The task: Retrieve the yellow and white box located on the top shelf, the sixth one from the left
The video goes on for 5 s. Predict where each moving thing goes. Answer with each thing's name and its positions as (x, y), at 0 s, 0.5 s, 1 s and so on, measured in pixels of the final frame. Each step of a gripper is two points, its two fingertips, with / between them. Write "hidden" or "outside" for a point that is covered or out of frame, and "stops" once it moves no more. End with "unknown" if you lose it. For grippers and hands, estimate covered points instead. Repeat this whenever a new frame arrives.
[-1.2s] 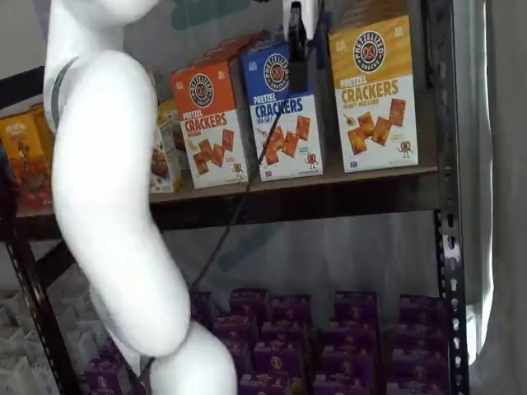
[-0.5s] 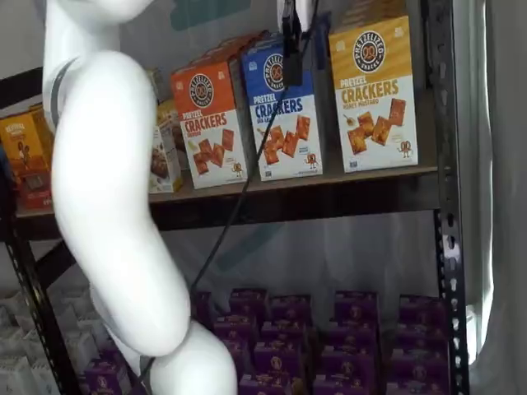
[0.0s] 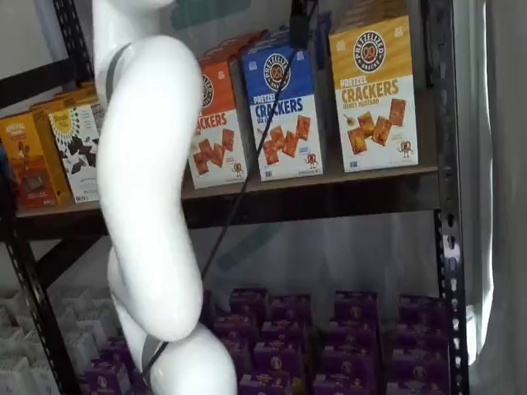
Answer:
gripper: (299, 43)/(308, 27) (300, 39)/(310, 23) (302, 39)/(312, 17) (312, 42)/(321, 15) (329, 50)/(335, 22) (336, 57)/(341, 34) (339, 64)/(343, 43) (341, 65)/(346, 46) (342, 63)/(346, 44) stops

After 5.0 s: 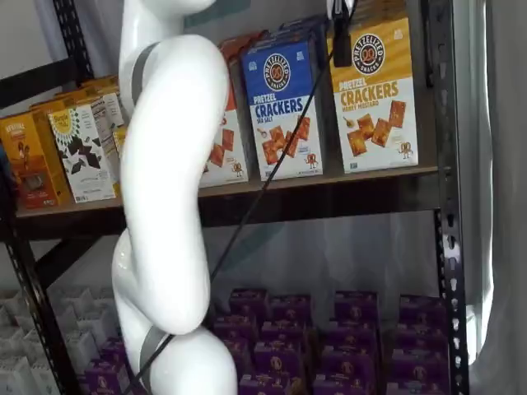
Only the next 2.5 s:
yellow and white cracker box: (374, 95) (371, 97) (368, 100) (359, 109) (341, 127) (332, 137)
gripper: (343, 60)/(346, 46) (344, 57)/(346, 40) (343, 58)/(346, 41) (330, 66)/(334, 49) (310, 84)/(316, 67) (295, 99)/(303, 82)

